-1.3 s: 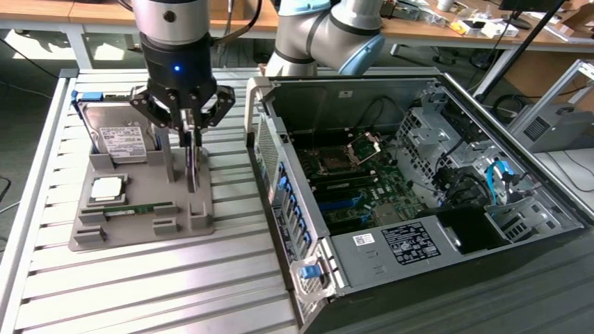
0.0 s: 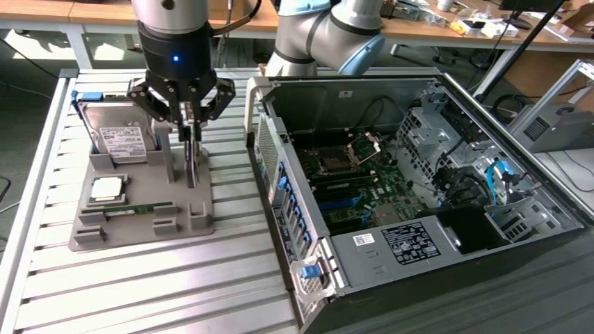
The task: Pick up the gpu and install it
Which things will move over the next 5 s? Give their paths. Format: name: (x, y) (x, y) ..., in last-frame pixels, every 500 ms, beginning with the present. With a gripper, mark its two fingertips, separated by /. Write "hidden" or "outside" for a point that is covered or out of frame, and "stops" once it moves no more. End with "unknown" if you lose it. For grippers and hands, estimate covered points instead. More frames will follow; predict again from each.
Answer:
graphics card: (190, 152) (190, 150) (190, 147) (190, 145) (190, 142) (190, 139) (190, 137) (189, 135) (189, 132) stops
gripper: (196, 136)/(184, 137) (195, 134)/(184, 135) (195, 131)/(183, 132) (195, 129)/(183, 129) (195, 127)/(183, 127) (195, 124)/(182, 124) (195, 122)/(182, 122) (194, 120)/(182, 120) (194, 118)/(182, 118) (194, 116)/(181, 116) (194, 113)/(181, 113)

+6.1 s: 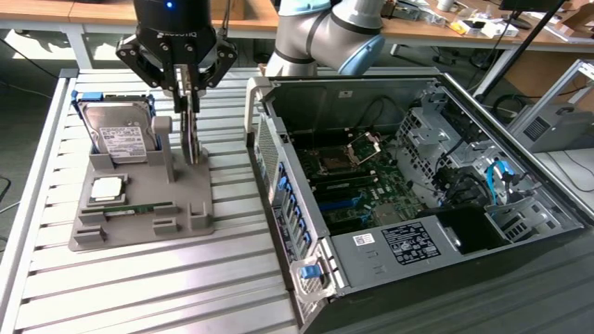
graphics card: (188, 122) (188, 121) (188, 119) (187, 116) (187, 114) (187, 112) (187, 110) (187, 107) (187, 105) stops
gripper: (193, 108)/(181, 108) (193, 106)/(180, 106) (193, 104)/(180, 104) (193, 101)/(180, 101) (193, 99)/(180, 99) (193, 97)/(179, 97) (192, 95)/(179, 95) (192, 93)/(179, 93) (192, 91)/(179, 91) stops

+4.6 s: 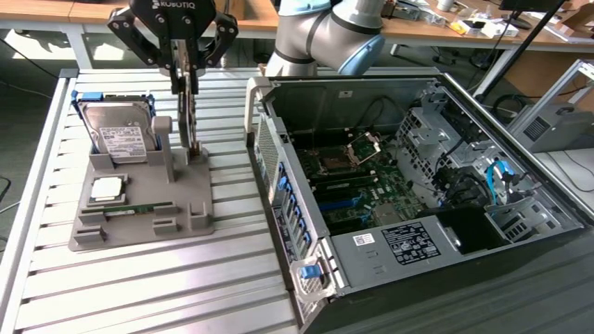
graphics card: (187, 103) (187, 101) (186, 100) (186, 98) (186, 96) (186, 94) (187, 92) (192, 92) (196, 92) (201, 92) (208, 92)
gripper: (192, 89)/(178, 89) (192, 87)/(178, 87) (192, 86)/(178, 86) (192, 84)/(178, 84) (192, 83)/(178, 83) (192, 81)/(178, 81) (191, 79)/(177, 78) (191, 77)/(177, 76) (195, 79)/(181, 79) (208, 80)/(194, 80) (214, 80)/(200, 80)

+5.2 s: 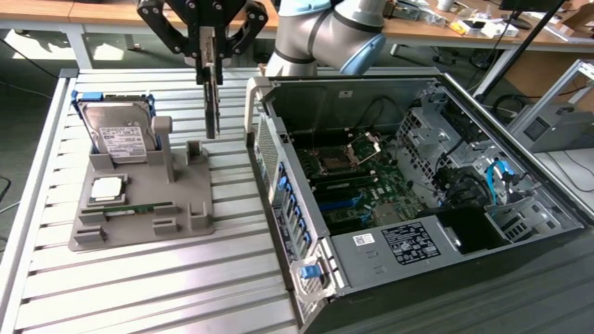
graphics card: (211, 92) (215, 92) (220, 92) (226, 93) (229, 93) (232, 93) (234, 93) (237, 93) (241, 93) (245, 93) (248, 93)
gripper: (216, 80)/(202, 80) (221, 80)/(207, 80) (225, 80)/(211, 80) (230, 81)/(216, 81) (233, 81)/(220, 81) (236, 81)/(223, 81) (238, 81)/(225, 81) (240, 81)/(227, 81) (244, 81)/(231, 81) (247, 81)/(234, 81) (250, 81)/(238, 81)

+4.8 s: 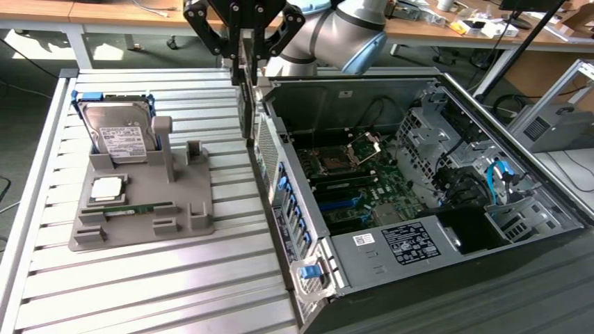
graphics card: (247, 93) (250, 93) (253, 93) (256, 93) (258, 92) (260, 92) (263, 92) (267, 92) (270, 92) (273, 92) (276, 92)
gripper: (249, 81)/(236, 81) (252, 81)/(240, 81) (256, 81)/(243, 81) (258, 81)/(245, 81) (260, 81)/(248, 81) (263, 81)/(250, 81) (266, 81)/(253, 81) (269, 81)/(256, 80) (271, 81)/(259, 80) (274, 80)/(262, 80) (277, 80)/(264, 80)

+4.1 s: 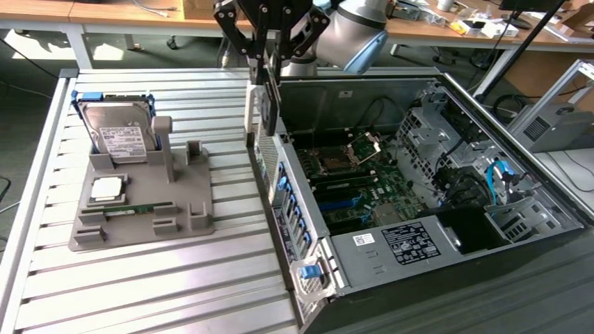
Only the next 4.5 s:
graphics card: (270, 92) (273, 92) (276, 92) (279, 93) (282, 93) (285, 93) (288, 93) (291, 93) (295, 93) (297, 93)
gripper: (272, 81)/(259, 80) (274, 80)/(262, 80) (277, 80)/(265, 80) (280, 80)/(268, 80) (284, 80)/(272, 80) (287, 80)/(275, 80) (290, 80)/(278, 80) (293, 80)/(282, 80) (296, 80)/(284, 80) (299, 80)/(288, 80)

